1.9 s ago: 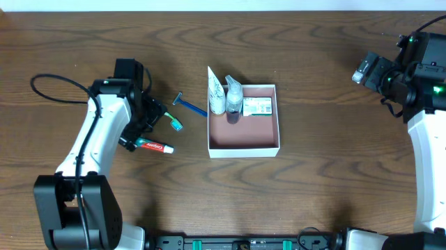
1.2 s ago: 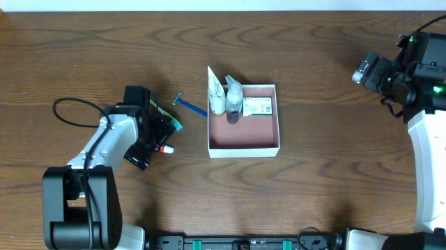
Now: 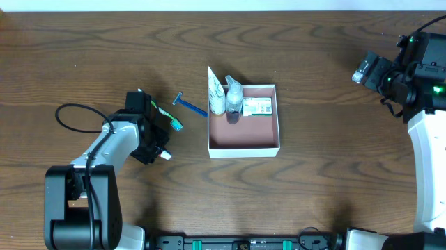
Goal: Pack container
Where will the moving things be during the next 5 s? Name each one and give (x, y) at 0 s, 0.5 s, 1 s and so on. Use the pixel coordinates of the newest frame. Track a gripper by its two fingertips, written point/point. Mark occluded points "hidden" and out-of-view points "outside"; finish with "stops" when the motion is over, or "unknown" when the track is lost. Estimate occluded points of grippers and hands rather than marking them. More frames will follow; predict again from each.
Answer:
Colgate toothpaste tube: (154, 147) (155, 147) (154, 147) (149, 123) hidden hidden hidden hidden (242, 137) hidden (242, 135)
robot's left gripper: (155, 154)/(162, 145) (156, 153)/(161, 147) (157, 151)/(161, 147) (154, 127)/(160, 124) (182, 117)/(189, 117) (209, 128)/(216, 130) (227, 125)/(234, 128) (237, 135)/(243, 140) (248, 136)/(253, 142) (237, 122)/(253, 136) (141, 102)/(170, 94)

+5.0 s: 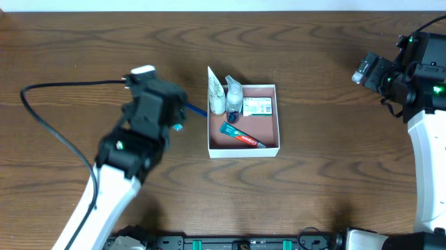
green toothbrush: (161, 110) (161, 110) (161, 110) (163, 110) (165, 110) (168, 110) (168, 110) (167, 112) (164, 121) stops
robot's left gripper: (141, 102)/(170, 94) (144, 123)/(172, 110) (153, 136)/(175, 118) (151, 139)/(172, 120) (151, 137)/(172, 118) (152, 125)/(174, 107) (153, 127)/(174, 109) (152, 131)/(173, 115) (153, 141)/(175, 126) (159, 129)/(166, 125) (161, 128)/(164, 126)

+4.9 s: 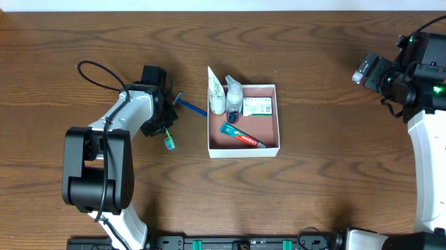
green toothbrush: (162, 122) (162, 129) (164, 118) (191, 111) (238, 113) (252, 120) (256, 126) (264, 134) (264, 135) (263, 134) (265, 130)
robot's left gripper: (161, 128)/(164, 126) (161, 133)/(162, 133) (152, 110)/(154, 109) (190, 113)/(194, 113) (239, 122)/(244, 125) (245, 122)/(249, 125) (246, 122)/(250, 125) (273, 144)/(276, 148) (282, 147)/(285, 150) (282, 148)/(285, 151) (270, 142)/(273, 145)

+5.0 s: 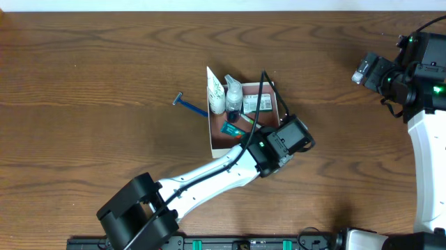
robot's left gripper: (270, 142)/(273, 145) (265, 136)/(268, 140) (273, 124)/(282, 132) (277, 118)/(289, 128) (275, 118)/(291, 131) (273, 124)/(288, 137) (277, 127)/(286, 135) (279, 125)/(286, 131) (272, 126)/(279, 132) (259, 126)/(266, 132) (250, 107)/(261, 114)

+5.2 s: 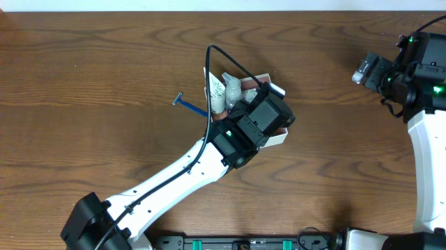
blue razor: (190, 106) (190, 106) (190, 106) (190, 106) (190, 106) (190, 106) (190, 106) (192, 105) (185, 92) (179, 78) (185, 74)
robot's left gripper: (247, 106)/(262, 115) (227, 108)/(242, 116) (147, 93)/(175, 85) (151, 89)/(172, 77) (160, 100)/(179, 87) (168, 101)/(189, 94) (171, 102)/(187, 99) (177, 99)/(182, 99) (178, 99)/(179, 99) (175, 93)/(176, 93) (152, 76)/(153, 76)

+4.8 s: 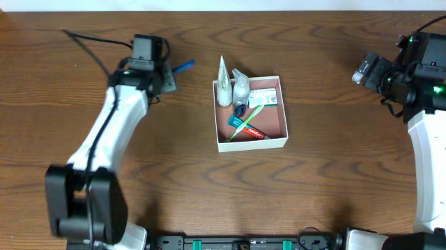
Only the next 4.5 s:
blue razor: (176, 70) (200, 81) (224, 92) (261, 114) (261, 119) stops
robot's left gripper: (158, 79)/(159, 79) (154, 78)/(155, 78) (205, 97)/(206, 97) (230, 101)/(244, 103) (229, 103)/(246, 106) (196, 112)/(217, 115) (118, 121)/(164, 116) (113, 124)/(160, 119) (97, 163)/(137, 147) (111, 133)/(148, 128)

